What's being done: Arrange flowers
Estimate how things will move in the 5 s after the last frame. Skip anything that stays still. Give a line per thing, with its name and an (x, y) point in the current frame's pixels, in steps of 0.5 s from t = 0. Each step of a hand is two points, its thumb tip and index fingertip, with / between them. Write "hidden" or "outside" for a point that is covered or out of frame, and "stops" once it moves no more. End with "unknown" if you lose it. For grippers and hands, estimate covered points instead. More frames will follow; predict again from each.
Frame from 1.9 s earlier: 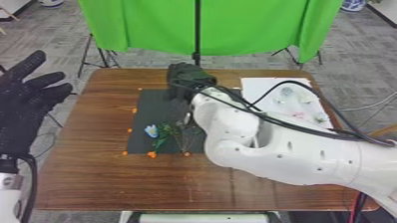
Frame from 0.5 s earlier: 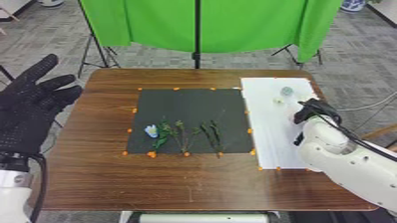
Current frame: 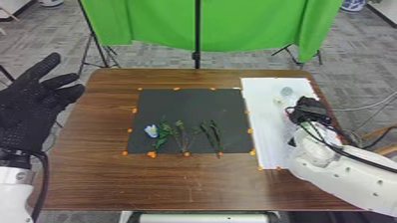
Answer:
pink flower head: (292, 114) (278, 102) (200, 85) (180, 96) (160, 107) (158, 112) (161, 114) (164, 118) (166, 120) stops
left hand: (57, 56)/(77, 76) (55, 56)/(74, 77) (61, 42)/(80, 64) (68, 29)/(87, 53) (75, 16)/(95, 42) (79, 11)/(98, 39) (79, 11)/(98, 39) (74, 13)/(93, 41) (62, 30)/(82, 55) (50, 54)/(70, 75) (53, 61)/(73, 81)
right hand: (295, 120)/(291, 115) (281, 108)/(278, 102) (207, 90)/(204, 84) (186, 101)/(182, 94) (165, 111)/(161, 104) (163, 115)/(158, 108) (166, 117)/(161, 111) (168, 118)/(161, 111) (169, 108)/(160, 105) (220, 89)/(206, 85) (282, 94)/(268, 92)

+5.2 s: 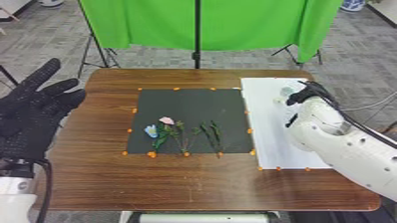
left hand: (57, 62)/(77, 82) (60, 63)/(79, 82) (61, 61)/(79, 81) (58, 61)/(77, 81) (57, 57)/(77, 77) (60, 51)/(78, 72) (66, 45)/(84, 67) (69, 36)/(87, 59) (69, 36)/(87, 59) (70, 37)/(88, 60) (64, 41)/(82, 63)
right hand: (301, 103)/(288, 102) (317, 115)/(308, 112) (319, 120)/(310, 116) (316, 120)/(310, 115) (267, 105)/(261, 99) (209, 113)/(203, 107) (179, 125)/(174, 119) (173, 127)/(168, 122) (176, 130)/(171, 125) (175, 130)/(169, 125) (177, 127)/(168, 123)

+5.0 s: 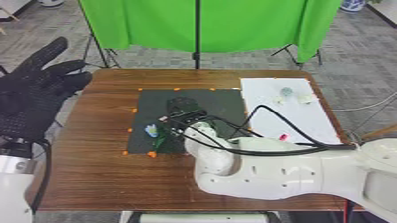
small white flower head: (279, 100) (279, 100) hidden (279, 100) (279, 100) hidden hidden hidden (205, 104) hidden hidden
left hand: (64, 41)/(82, 63) (46, 61)/(66, 81) (45, 74)/(65, 92) (51, 72)/(70, 90) (52, 70)/(71, 89) (53, 69)/(72, 88) (53, 70)/(72, 88) (52, 71)/(71, 89) (53, 69)/(72, 88) (56, 66)/(75, 84) (61, 67)/(79, 85)
right hand: (177, 127)/(168, 123) (201, 98)/(189, 96) (267, 91)/(255, 90) (298, 98)/(288, 97) (285, 104)/(277, 103) (282, 107)/(277, 103) (277, 105)/(273, 100) (244, 102)/(240, 97) (206, 115)/(202, 109) (197, 131)/(192, 126) (197, 131)/(191, 125)

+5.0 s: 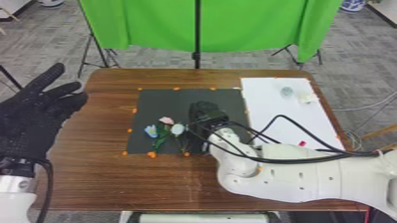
large cream flower head: (306, 98) (306, 98) (306, 98) (306, 98) hidden hidden hidden hidden hidden (212, 90) hidden
left hand: (61, 67)/(79, 85) (63, 67)/(80, 85) (61, 68)/(79, 87) (59, 70)/(77, 89) (59, 70)/(77, 89) (60, 69)/(78, 87) (60, 68)/(78, 86) (59, 68)/(77, 87) (58, 69)/(76, 87) (54, 66)/(74, 85) (56, 61)/(74, 80)
right hand: (197, 131)/(191, 125) (196, 131)/(190, 126) (199, 127)/(190, 122) (224, 106)/(212, 102) (268, 89)/(257, 87) (295, 100)/(285, 98) (309, 108)/(302, 108) (304, 106)/(299, 102) (273, 96)/(268, 90) (216, 95)/(212, 89) (198, 111)/(193, 106)

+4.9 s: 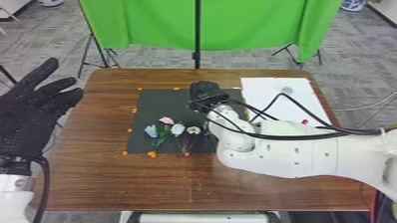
left hand: (55, 61)/(74, 81) (59, 59)/(77, 78) (60, 59)/(78, 79) (60, 61)/(78, 80) (60, 62)/(78, 81) (60, 64)/(78, 82) (60, 66)/(78, 85) (60, 67)/(78, 86) (62, 68)/(79, 86) stops
right hand: (196, 110)/(191, 105) (203, 117)/(198, 112) (205, 120)/(200, 115) (205, 120)/(200, 115) (204, 120)/(199, 115) (203, 120)/(198, 115) (207, 118)/(199, 111) (232, 99)/(221, 97) (284, 87)/(274, 86) (293, 94)/(284, 96) (299, 103)/(291, 105)

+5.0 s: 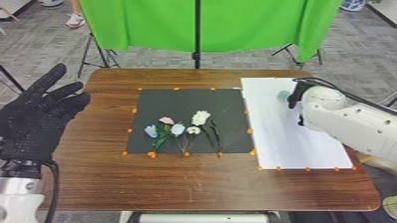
left hand: (63, 68)/(81, 85) (66, 67)/(83, 85) (68, 66)/(85, 84) stops
right hand: (299, 103)/(291, 105) (294, 104)/(286, 105) (288, 105)/(281, 105) (284, 106)/(277, 104) (280, 106)/(274, 104) (276, 107)/(270, 103) (279, 106)/(274, 101) (265, 103)/(260, 97) (236, 108)/(231, 102) (221, 117)/(216, 112) (218, 123)/(213, 117)

